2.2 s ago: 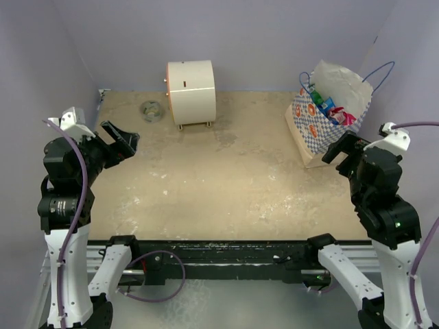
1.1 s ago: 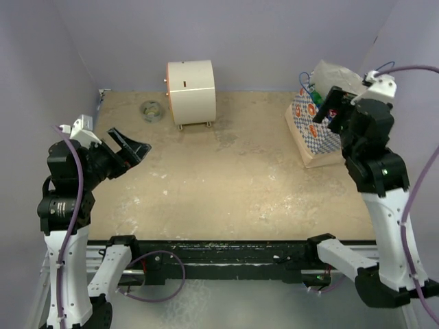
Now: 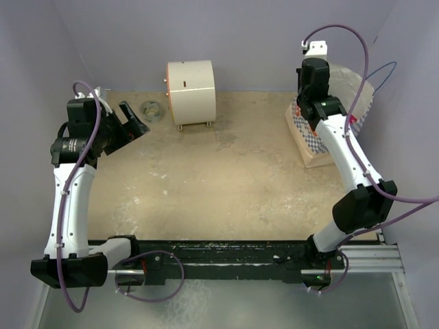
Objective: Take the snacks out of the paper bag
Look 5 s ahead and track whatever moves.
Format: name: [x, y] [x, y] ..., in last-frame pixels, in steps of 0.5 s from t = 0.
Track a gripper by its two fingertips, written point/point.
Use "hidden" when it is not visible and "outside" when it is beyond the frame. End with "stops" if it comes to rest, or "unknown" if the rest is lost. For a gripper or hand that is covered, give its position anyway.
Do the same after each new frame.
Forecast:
blue checkered paper bag: [329, 117] [325, 118] [305, 131] [278, 151] [268, 158] [269, 158] [269, 158] [269, 158] [270, 158] [270, 158] [248, 160]
red snack bag: [344, 117] hidden hidden [279, 162] [281, 161] [282, 161] [282, 161] [282, 161] [282, 161] [282, 161] [267, 166]
green snack bag: hidden hidden hidden hidden [255, 137] [255, 137] [255, 137] [255, 137] [255, 137] [255, 137] [245, 138]
small blue snack packet: hidden hidden hidden hidden hidden hidden [270, 147] [270, 147] [270, 147] [270, 147] [259, 149]
robot's left gripper: [126, 141]/[147, 129] [133, 142]/[152, 129] [140, 157]/[157, 143] [156, 170]/[166, 156] [161, 169]/[166, 156] [186, 151]/[195, 137] [210, 129]/[221, 121] [228, 134]/[233, 132] [229, 133]/[229, 133] [225, 133]/[225, 133] [190, 126]/[190, 126]
robot's right gripper: [313, 83]/[313, 83] [300, 96]/[300, 96] [271, 121]/[271, 121] [215, 153]/[215, 153] [202, 143]/[224, 136] [258, 124]/[286, 126] [289, 118]/[317, 125] [293, 96]/[326, 101] [319, 98]/[347, 107] [311, 112]/[311, 112] [272, 121]/[272, 121]

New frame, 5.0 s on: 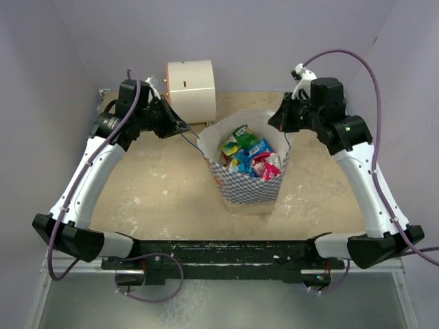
blue checkered paper bag: [246, 160] [175, 155] [152, 160] [157, 159] [161, 159] [164, 160] [167, 165] [169, 170] [170, 174] stops
red snack bag: [266, 166] [195, 164] [164, 178] [169, 180] [174, 182] [177, 184] [176, 188] [175, 192] [172, 196] [171, 199] [171, 202]
green snack bag: [244, 138] [175, 134] [161, 141] [168, 142] [174, 144] [178, 145] [178, 145] [178, 145] [179, 149] [182, 151] [186, 152]
small blue snack packet: [259, 149] [190, 145] [169, 158] [174, 160] [179, 160] [182, 161] hidden hidden hidden hidden hidden
robot's left gripper: [188, 126]/[188, 126] [132, 112]/[132, 112] [147, 102]/[147, 102] [159, 111]/[159, 111] [153, 94]/[153, 94] [149, 85]/[149, 85] [165, 105]/[165, 105] [164, 111]/[164, 111] [161, 117]/[161, 117] stops
robot's right gripper: [270, 121]/[270, 121] [203, 139]/[203, 139] [198, 156]/[198, 156] [213, 169]/[215, 168] [209, 168]/[209, 168] [201, 166]/[202, 165] [206, 171]/[218, 165] [185, 179]/[198, 165] [175, 183]/[192, 168] [173, 188]/[191, 173] [184, 200]/[195, 184]

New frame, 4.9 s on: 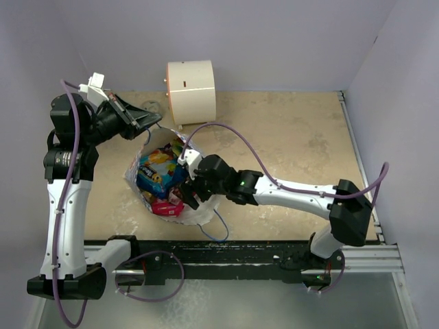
blue checkered paper bag: [171, 177] [171, 178] [169, 176] [163, 173] [158, 171] [160, 173] [163, 176] stops
red snack bag: [171, 202] [171, 202] [170, 200] [170, 193] [170, 184] [176, 170] [214, 162] [272, 172] [290, 180] [293, 191] [295, 202]
green snack bag: [185, 152] [188, 154] [188, 154] [177, 150] [168, 146] [168, 147] [170, 154] [175, 159] [177, 159] stops
robot's left gripper: [160, 114]/[160, 114] [160, 119]/[160, 119] [160, 122]/[160, 122] [143, 120]/[143, 120] [155, 123]/[155, 123] [156, 123]/[156, 123] [159, 123]/[159, 123] [159, 129]/[159, 129] stops
robot's right gripper: [183, 200]/[195, 184] [185, 195]/[194, 180] [180, 186]/[183, 181] [170, 172]/[170, 172] [170, 169]/[170, 169] [177, 152]/[177, 152] [225, 121]/[225, 121] [284, 168]/[284, 168] [332, 160]/[332, 160] [280, 182]/[297, 188] [275, 174]/[297, 184]

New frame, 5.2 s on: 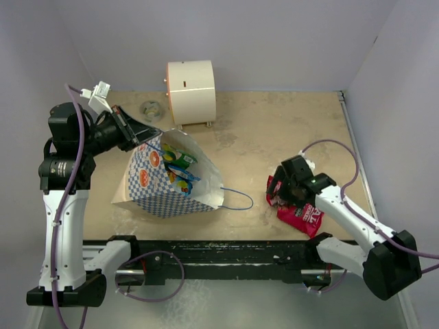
blue checkered paper bag: [167, 177] [167, 178] [168, 179] [165, 178] [161, 180] [159, 183] stops
green snack bag: [179, 157] [183, 160] [189, 165] [187, 166] [185, 169] [185, 176] [188, 181] [189, 182] [190, 181] [187, 176] [186, 174]
small blue snack packet: [183, 173] [186, 174] [189, 177] [186, 179] [182, 182] [180, 185] [183, 186] [184, 186] [184, 186] [183, 183] [182, 181]
robot's left gripper: [159, 130]/[159, 130] [160, 151]/[160, 151] [154, 144]/[154, 144] [151, 136]/[151, 136] [149, 146]/[149, 146] [142, 136]/[142, 136] [140, 136]/[140, 136] [143, 134]/[143, 134] [147, 136]/[147, 136] [151, 139]/[151, 139] [151, 141]/[151, 141]
robot's right gripper: [269, 192]/[289, 202] [260, 174]/[284, 176] [217, 185]/[233, 179] [213, 191]/[217, 191] [197, 199]/[197, 199] [199, 197]/[204, 195] [207, 190]/[220, 184] [191, 202]/[200, 197] [191, 200]/[201, 196] [188, 189]/[199, 187] [187, 185]/[201, 182]

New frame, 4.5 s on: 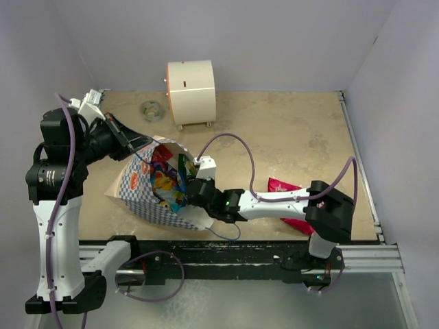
green snack bag: [187, 176] [186, 174] [185, 173] [188, 172] [201, 170] [213, 167] [253, 158] [267, 173] [280, 188] [287, 196] [287, 197]
robot's left gripper: [151, 138]/[151, 138] [151, 140]/[151, 140] [151, 142]/[151, 142] [151, 141]/[151, 141] [149, 141]/[149, 141] [145, 140]/[145, 140] [143, 140]/[143, 140] [143, 140]/[143, 140] [145, 141]/[145, 141] [145, 145]/[145, 145] [146, 146]/[146, 146]
robot's right gripper: [188, 189]/[199, 187] [187, 185]/[201, 182] [189, 177]/[203, 175] [189, 179]/[196, 178] [189, 175]/[191, 174] [208, 173]/[209, 172] [264, 158]/[266, 158] [297, 174]/[299, 175] [296, 205]/[297, 206] [289, 206]/[292, 210] [296, 201]/[305, 220]

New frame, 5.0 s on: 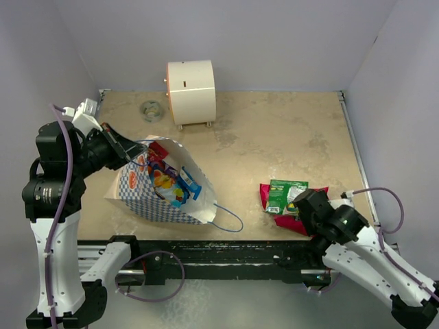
blue checkered paper bag: [161, 183] [163, 183] [163, 182] [164, 182] [164, 183] [167, 185] [169, 188] [169, 188] [168, 188] [167, 187] [165, 186]
small blue snack packet: [189, 183] [189, 183] [190, 183] [190, 183] [191, 184] [194, 187] [196, 190] [197, 191] hidden hidden hidden
robot's left gripper: [146, 146]/[146, 146] [148, 150]/[148, 150] [148, 154]/[148, 154] [149, 156]/[149, 156] [157, 160]/[157, 160] [162, 178]/[162, 178] [161, 172]/[161, 172] stops
robot's right gripper: [295, 203]/[304, 221] [302, 185]/[318, 205] [240, 165]/[261, 155] [205, 188]/[221, 175] [206, 174]/[209, 172] [212, 169]/[212, 169] [215, 181]/[226, 174] [202, 210]/[212, 197] [192, 210]/[204, 197] [193, 207]/[203, 196] [194, 203]/[195, 203]

